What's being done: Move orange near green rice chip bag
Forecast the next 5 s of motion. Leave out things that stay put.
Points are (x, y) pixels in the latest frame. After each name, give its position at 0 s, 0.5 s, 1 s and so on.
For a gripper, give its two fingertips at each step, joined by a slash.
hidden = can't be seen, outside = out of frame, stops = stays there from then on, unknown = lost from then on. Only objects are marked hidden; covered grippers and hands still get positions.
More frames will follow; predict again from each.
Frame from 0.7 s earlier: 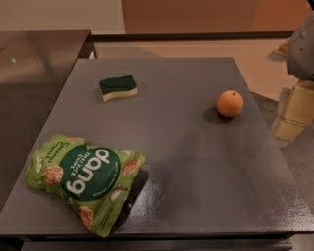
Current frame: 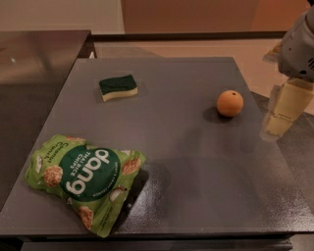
orange: (230, 103) (230, 103) (230, 103) (230, 103) (230, 103) (230, 103) (228, 102) (215, 101) (196, 103) (180, 107) (174, 111)
robot gripper with beige fingers: (268, 138)/(265, 59) (253, 132)/(258, 64) (238, 126)/(251, 69) (226, 122)/(245, 74) (223, 122)/(241, 80) (223, 118)/(233, 90) (222, 113)/(225, 97) (209, 112)/(210, 95) (193, 116)/(192, 96) (179, 121)/(175, 99) (173, 125)/(168, 101)

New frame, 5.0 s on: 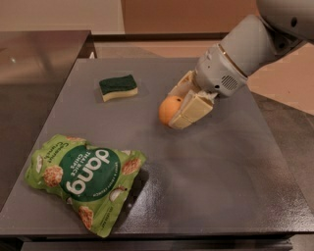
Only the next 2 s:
orange: (174, 111) (169, 120) (163, 130) (155, 135) (149, 141)
robot gripper with beige fingers: (173, 125)/(168, 101) (168, 135)/(162, 110) (163, 144)/(156, 120) (154, 150)/(148, 125) (150, 155)/(142, 131)

